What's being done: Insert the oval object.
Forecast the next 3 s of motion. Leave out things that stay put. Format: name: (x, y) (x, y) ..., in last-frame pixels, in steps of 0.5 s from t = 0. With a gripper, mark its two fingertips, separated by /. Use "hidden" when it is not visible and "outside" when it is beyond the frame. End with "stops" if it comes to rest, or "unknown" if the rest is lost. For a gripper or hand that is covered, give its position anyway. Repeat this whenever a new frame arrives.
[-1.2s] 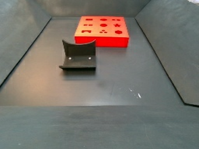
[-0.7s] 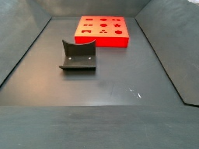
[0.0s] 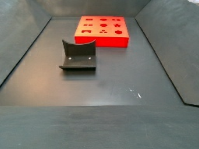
yellow oval peg: hidden (99, 1) (101, 6) (104, 9) (105, 10) (103, 13) (101, 15)
robot gripper: outside outside outside (100, 5)/(109, 5) (100, 6)/(110, 6) (98, 9)/(107, 9) (97, 11)/(106, 11)

